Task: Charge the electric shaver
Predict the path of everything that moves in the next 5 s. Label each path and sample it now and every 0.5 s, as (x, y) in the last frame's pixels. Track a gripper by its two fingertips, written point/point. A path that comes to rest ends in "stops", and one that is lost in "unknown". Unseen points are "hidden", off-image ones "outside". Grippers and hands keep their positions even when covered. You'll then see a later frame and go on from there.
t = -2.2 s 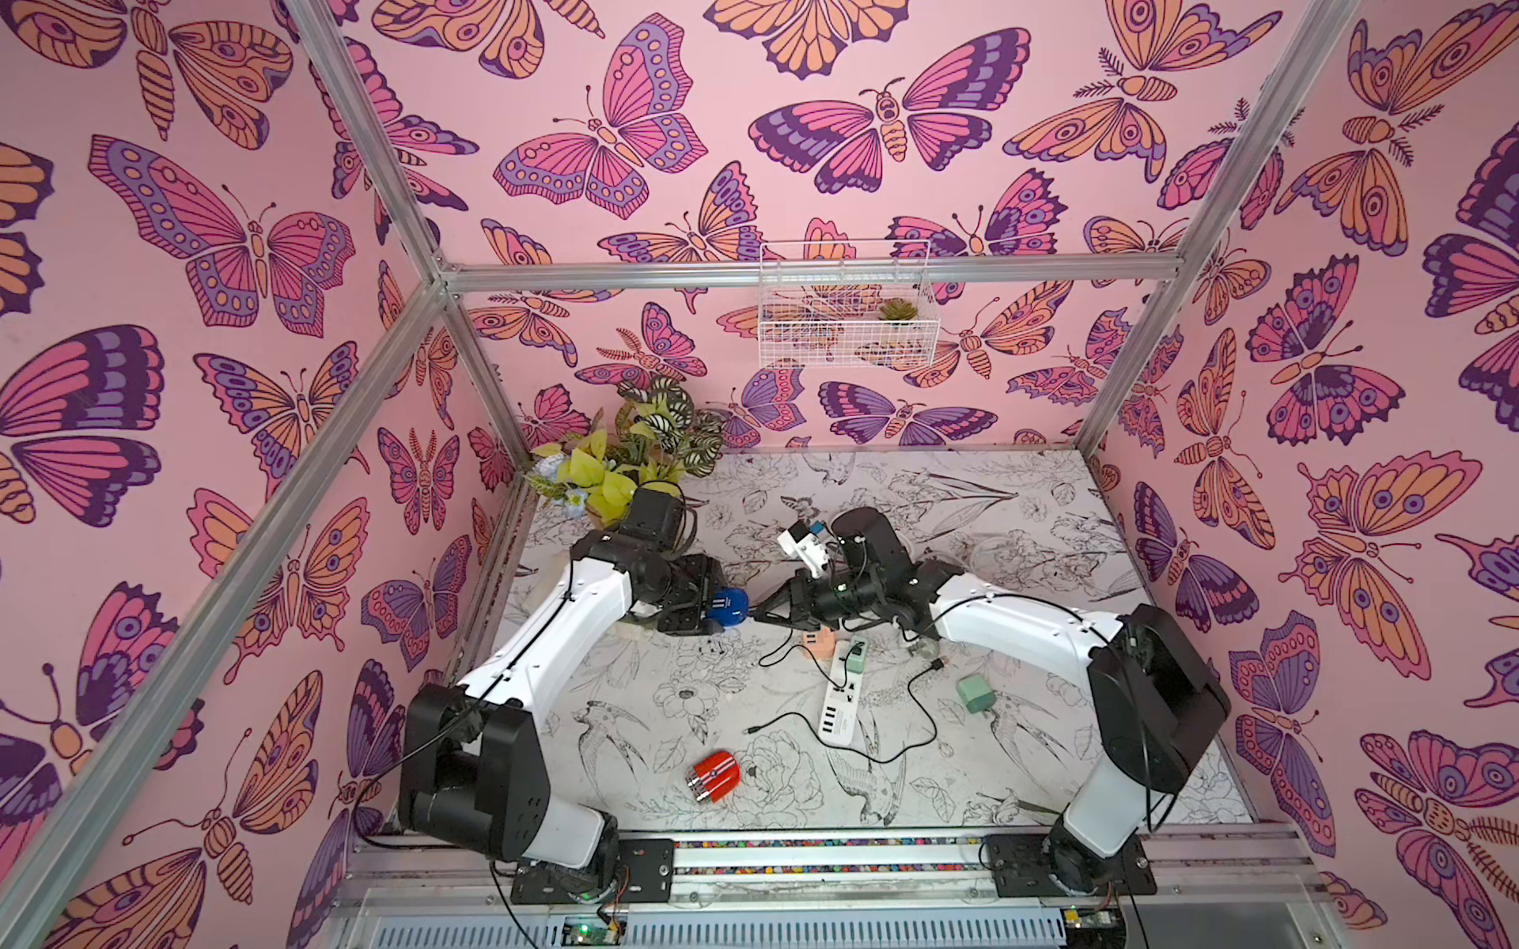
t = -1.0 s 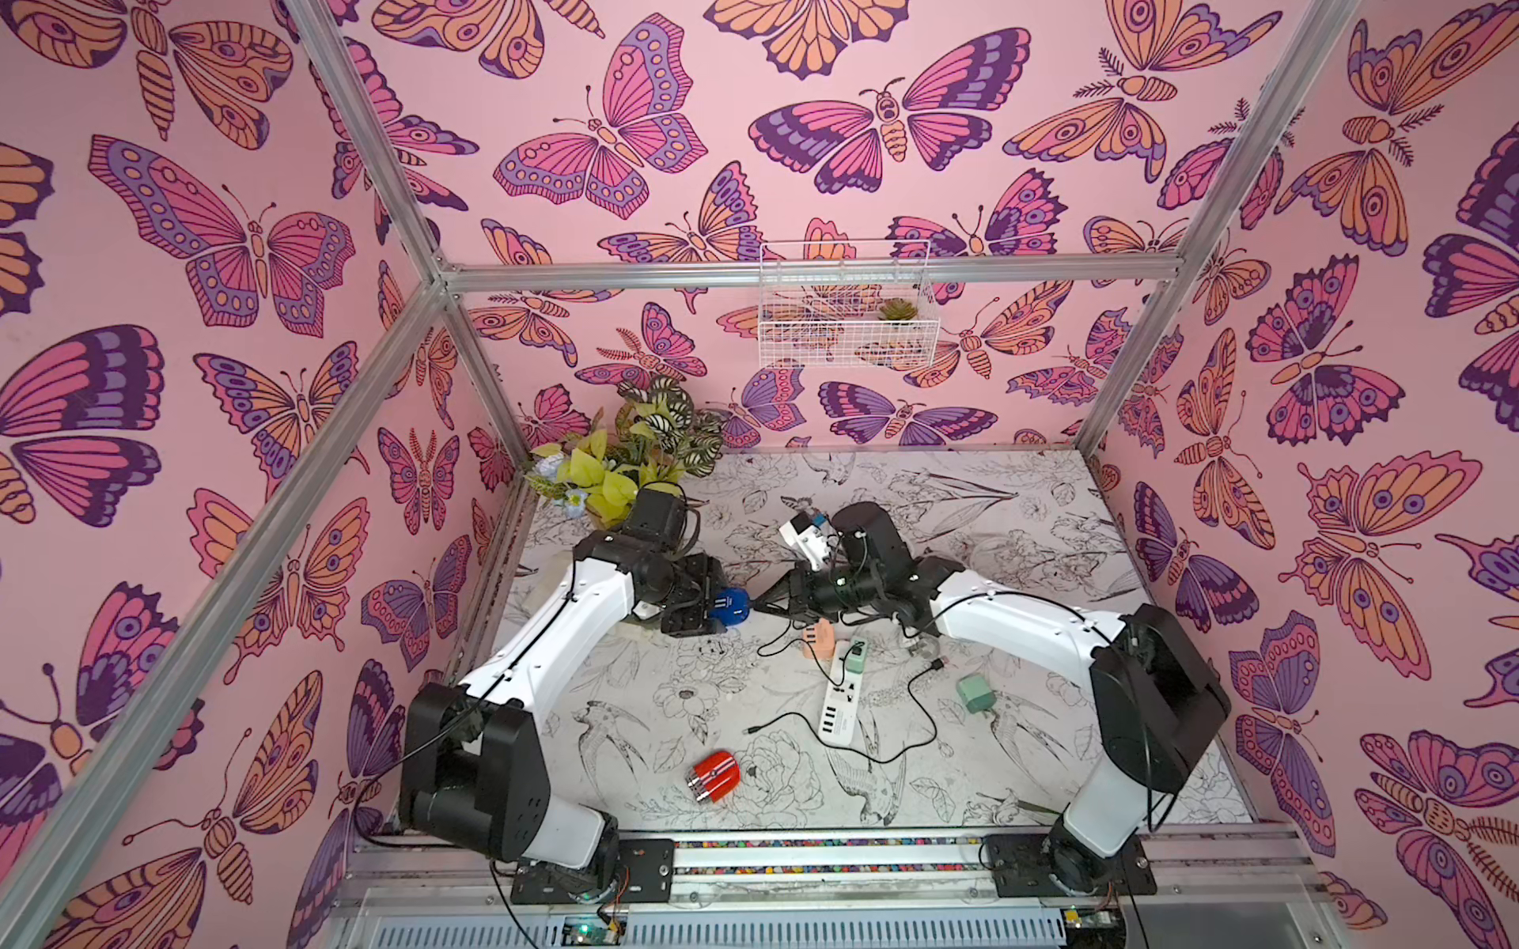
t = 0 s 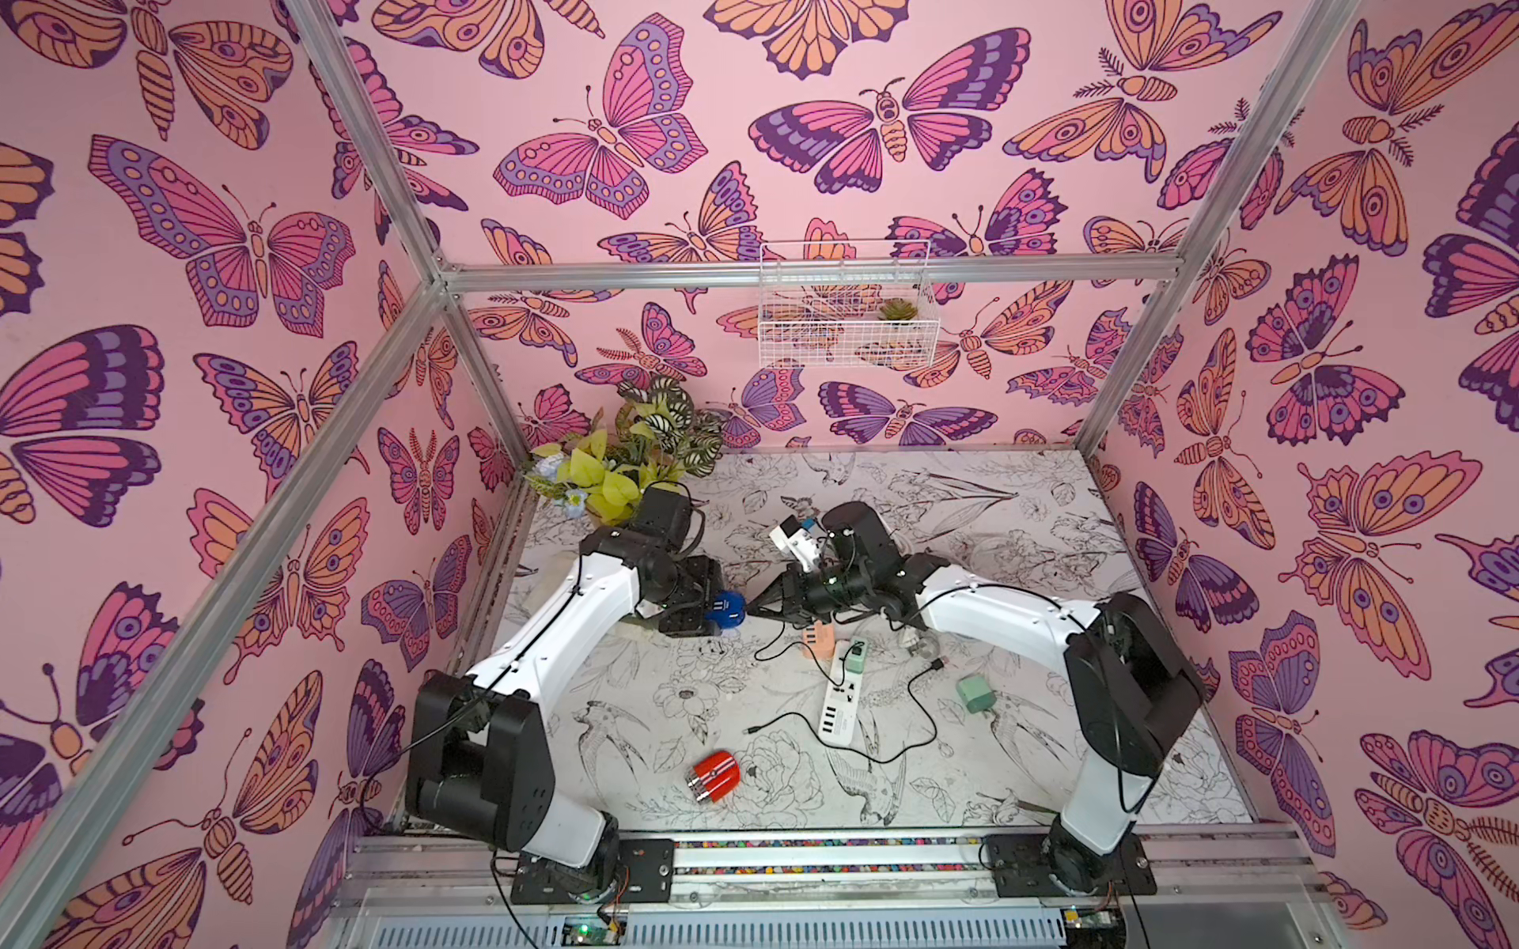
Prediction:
blue electric shaver: (724, 610) (712, 611) (695, 633) (678, 660) stops
black charging cable: (790, 645) (785, 647) (777, 663) (771, 684) stops
black USB cable: (871, 731) (871, 731) (871, 731) (871, 731) (871, 731) (871, 731) (871, 731) (868, 725) (844, 681) (836, 592) (814, 582)
robot's left gripper: (721, 631)/(723, 595) (713, 630)/(716, 594) (685, 649)/(685, 613) (668, 693)/(668, 660) (664, 684)/(666, 626) (670, 600)/(684, 564) (714, 602)/(740, 582) (738, 613)/(762, 600) (763, 612)/(790, 594) (822, 589)/(836, 550) (858, 560)/(862, 543)
robot's right gripper: (747, 611)/(748, 611) (737, 611)/(741, 613) (809, 568)/(830, 580) (928, 619)/(953, 633) (934, 656)/(953, 667) (932, 676)/(948, 689) (917, 689)/(943, 704) (932, 734)/(935, 735) (923, 654)/(924, 655) (899, 570)/(899, 571) (874, 549)/(874, 550)

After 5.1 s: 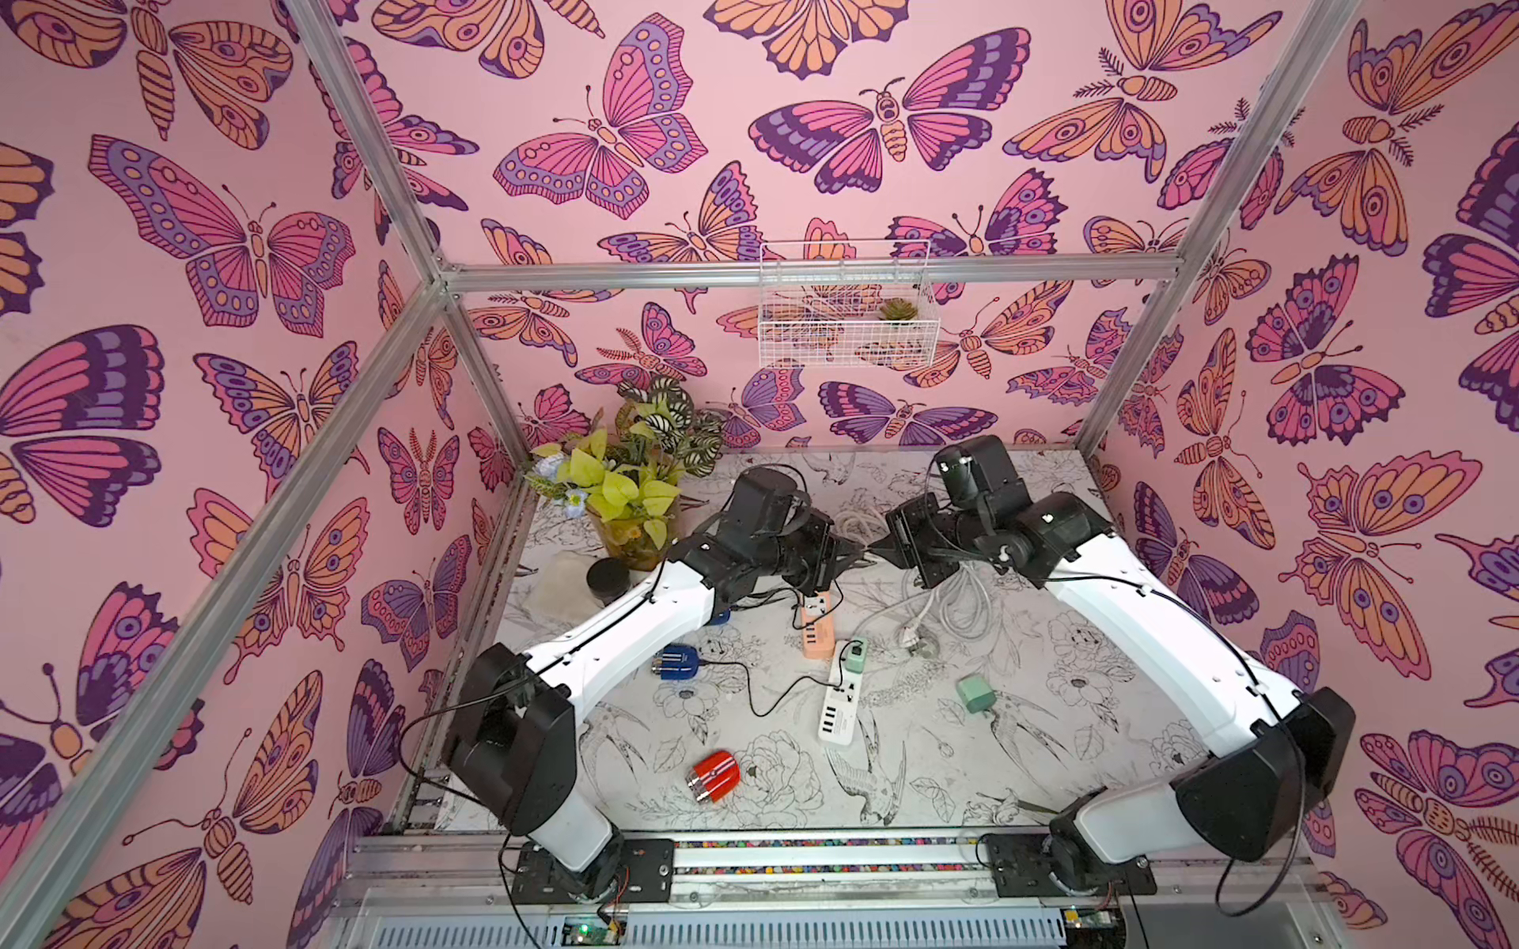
black USB cable: (809, 581) (810, 575) (801, 563) (797, 548) (794, 546) (791, 544) (790, 543) (790, 543) (792, 544) (797, 550) (790, 572)
robot's left gripper: (862, 553)/(863, 547) (860, 533)/(860, 532) (845, 515)/(845, 514) (840, 499)/(840, 498) (840, 498)/(840, 497) (838, 496)/(838, 495) (838, 496)/(838, 495) (837, 495)/(837, 494) (830, 498)/(830, 497) (800, 523)/(805, 490) (772, 558)/(781, 535)
robot's right gripper: (871, 546)/(871, 548) (886, 516)/(898, 562) (882, 571)/(901, 592) (859, 553)/(865, 564) (848, 532)/(854, 538) (847, 543)/(868, 541) (840, 550)/(863, 540) (841, 542)/(852, 537) (856, 530)/(858, 529) (857, 557)/(859, 556) (841, 576)/(842, 574)

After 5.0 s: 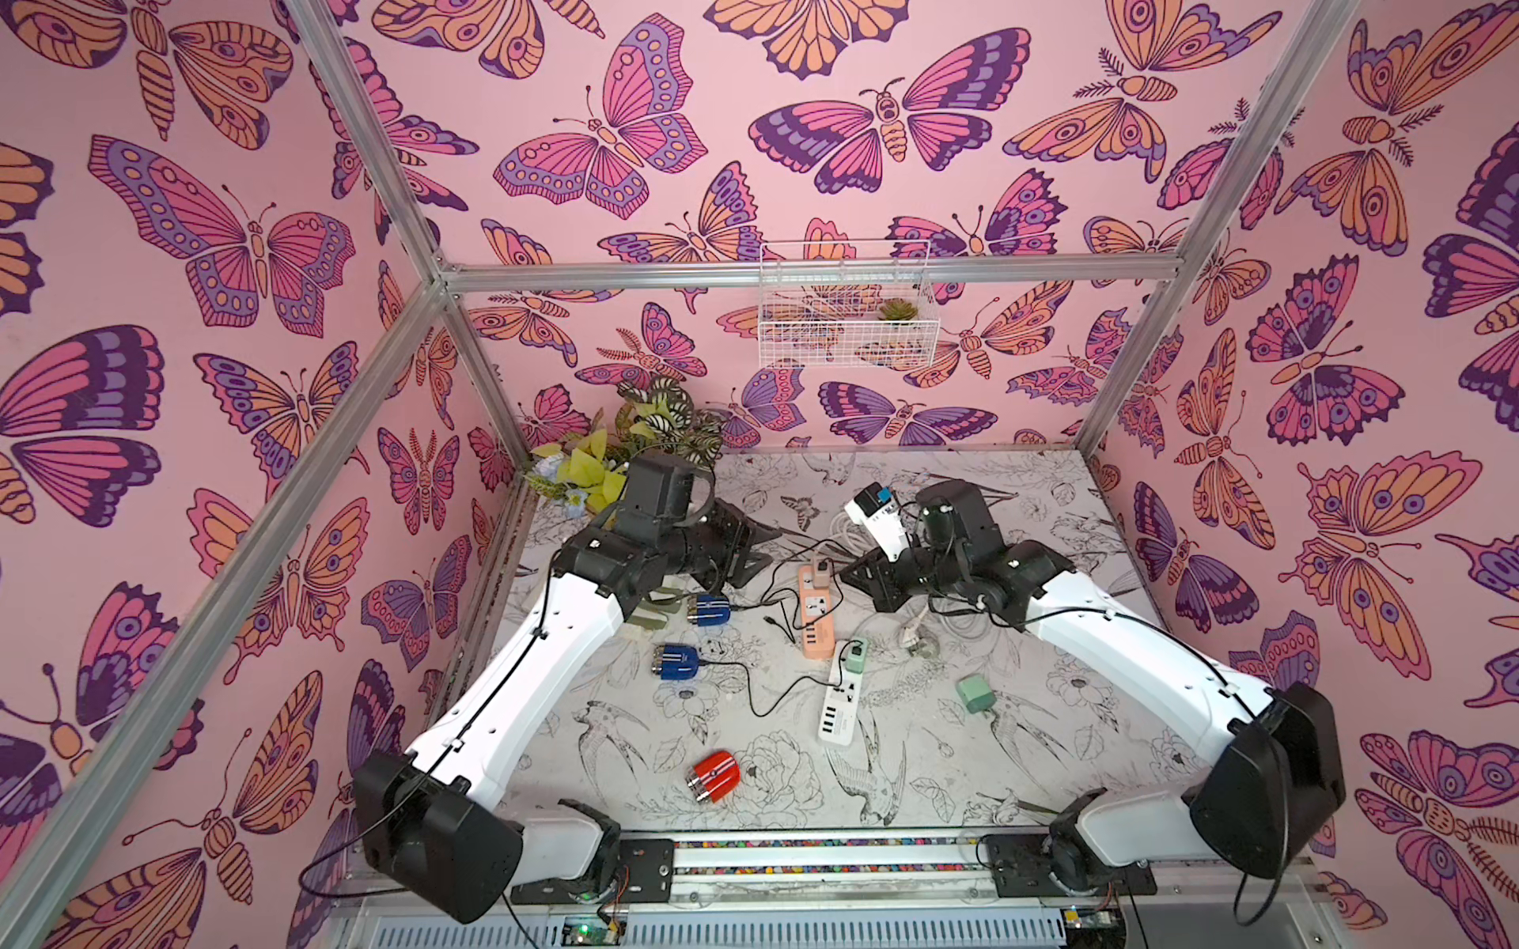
robot's left gripper: (772, 558)/(781, 535) (821, 572)/(833, 549) (839, 560)/(841, 558) (828, 545)/(828, 543) (818, 514)/(818, 513) (817, 511)/(817, 509) (820, 512)/(820, 511) (823, 522)/(824, 505) (837, 526)/(838, 513) (838, 526)/(839, 522) (830, 534)/(830, 530)
robot's right gripper: (841, 576)/(842, 574) (833, 583)/(834, 582) (832, 584)/(833, 584) (845, 569)/(864, 561) (904, 516)/(904, 547) (858, 524)/(849, 557) (847, 507)/(843, 519) (847, 516)/(846, 518) (837, 515)/(836, 517) (838, 515)/(838, 517) (954, 564)/(972, 599)

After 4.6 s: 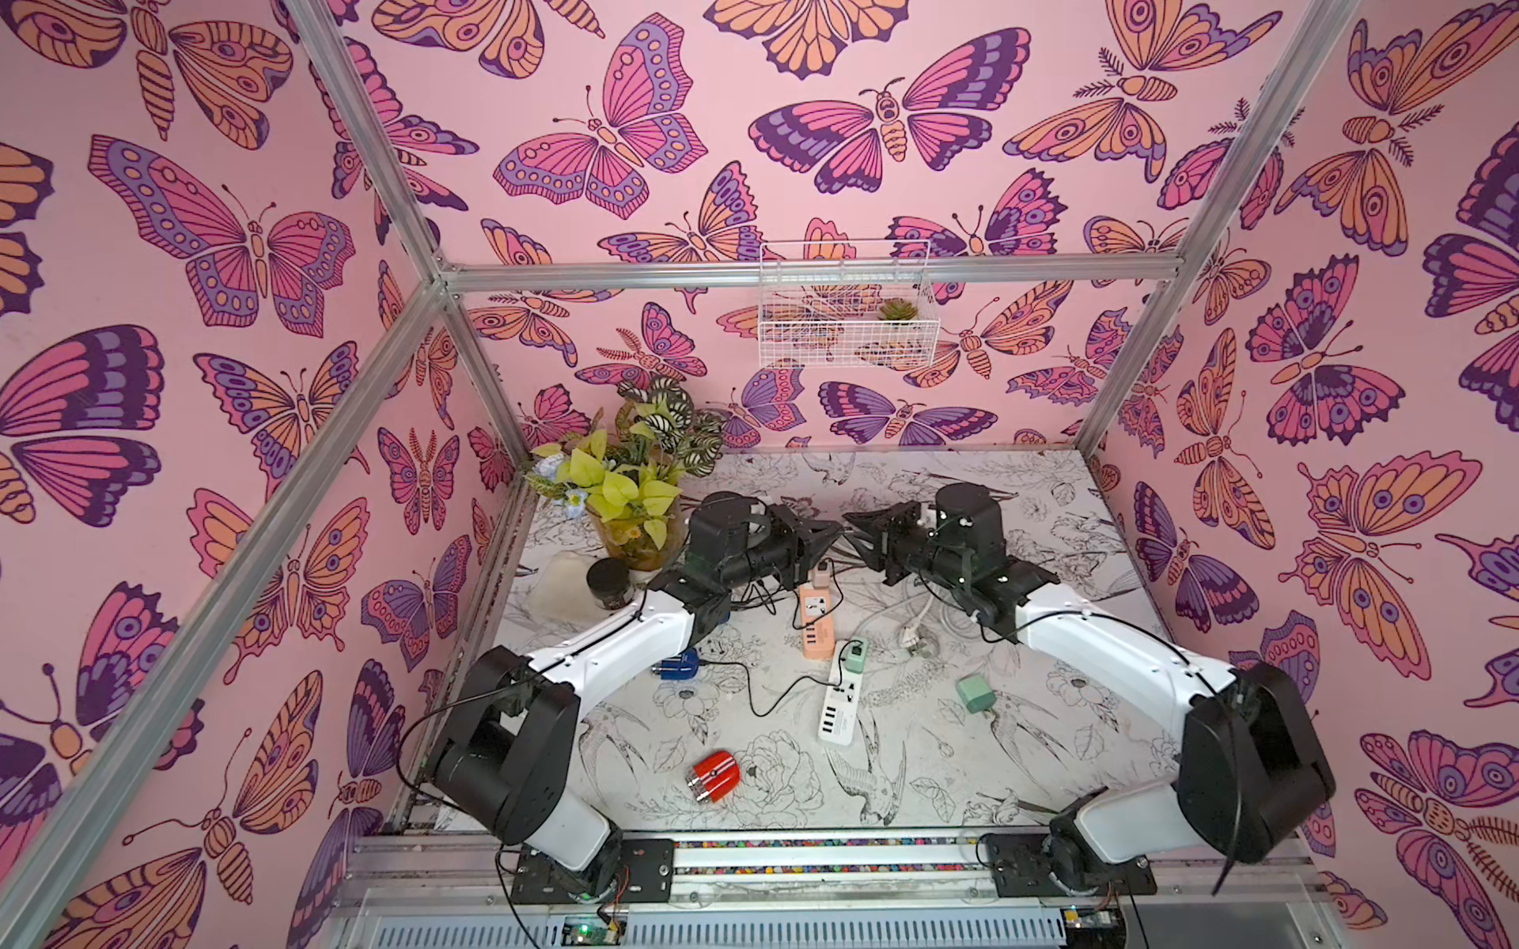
green power adapter: (976, 693) (976, 692) (977, 680) (978, 671) (978, 669) (978, 662) (976, 664) (968, 626) (916, 560) (891, 520) (875, 509)
robot's right gripper: (846, 514)/(846, 531) (966, 622)/(993, 659) (946, 663)/(968, 717) (977, 631)/(997, 680) (984, 650)/(988, 709) (986, 637)/(983, 679) (975, 650)/(978, 682) (979, 637)/(984, 662) (899, 557)/(905, 584) (889, 505)/(887, 529) (871, 489)/(866, 512)

